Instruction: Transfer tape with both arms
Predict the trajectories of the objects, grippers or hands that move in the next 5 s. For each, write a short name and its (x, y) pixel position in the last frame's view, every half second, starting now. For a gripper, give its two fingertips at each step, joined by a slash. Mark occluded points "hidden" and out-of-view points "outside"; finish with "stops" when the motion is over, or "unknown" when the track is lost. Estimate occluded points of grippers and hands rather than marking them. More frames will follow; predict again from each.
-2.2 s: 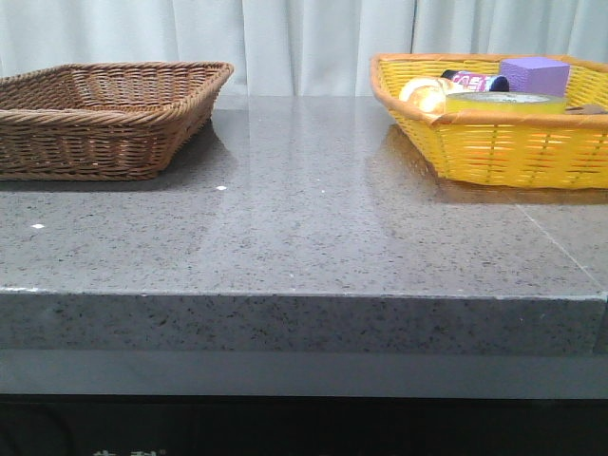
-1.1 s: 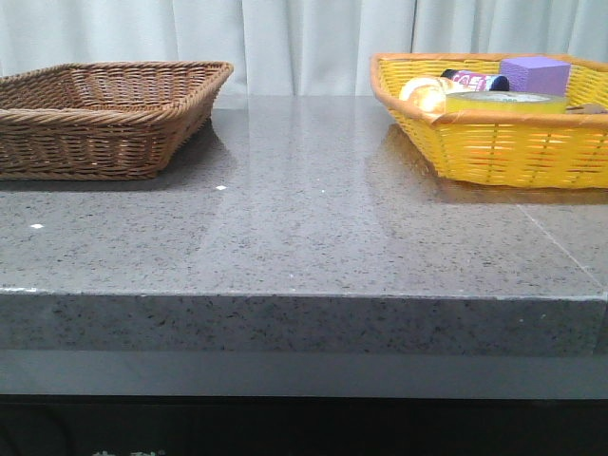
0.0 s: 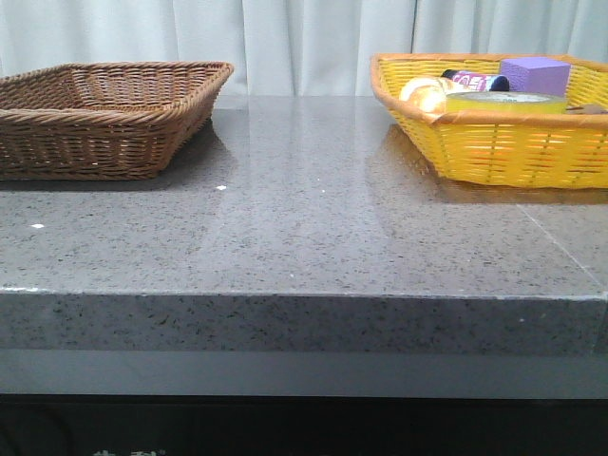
yellow tape roll: (505, 122) (505, 122) (505, 122) (505, 122) (505, 122) (505, 107) (489, 45) (421, 16) (352, 90) (285, 162) (285, 162)
robot's right gripper: outside outside outside (566, 28)/outside (514, 98)/(564, 104) (518, 119)/(543, 122) (529, 31)/(551, 35) outside (301, 78)/(321, 74) (301, 133)/(332, 123) outside

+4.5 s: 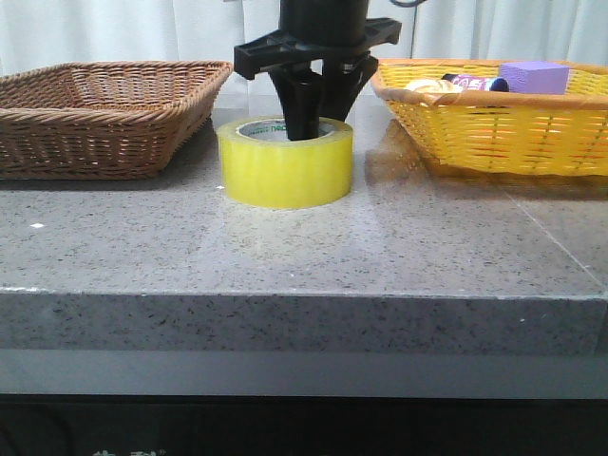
yellow tape roll: (285, 162) (285, 162) (285, 162) (285, 162) (285, 162) (285, 162) (285, 162) (285, 162) (285, 162) (290, 160) (239, 98)
robot's left gripper: outside outside outside outside outside outside (241, 62)/(252, 79) (290, 126)/(303, 137) (294, 168)/(305, 178) (297, 186)/(302, 193) (295, 96)/(303, 103)
robot's right gripper: (302, 133)/(332, 123) outside outside outside outside stops

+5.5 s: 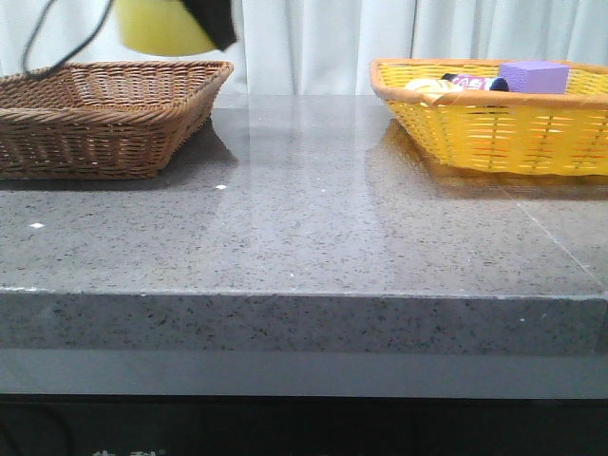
yellow tape roll: (171, 20) (94, 60) (89, 92) (95, 108) stops
robot's left gripper: (196, 32)/(209, 36) (118, 74)/(133, 77) (112, 100)/(142, 107) (99, 10)/(137, 13) outside outside outside outside stops

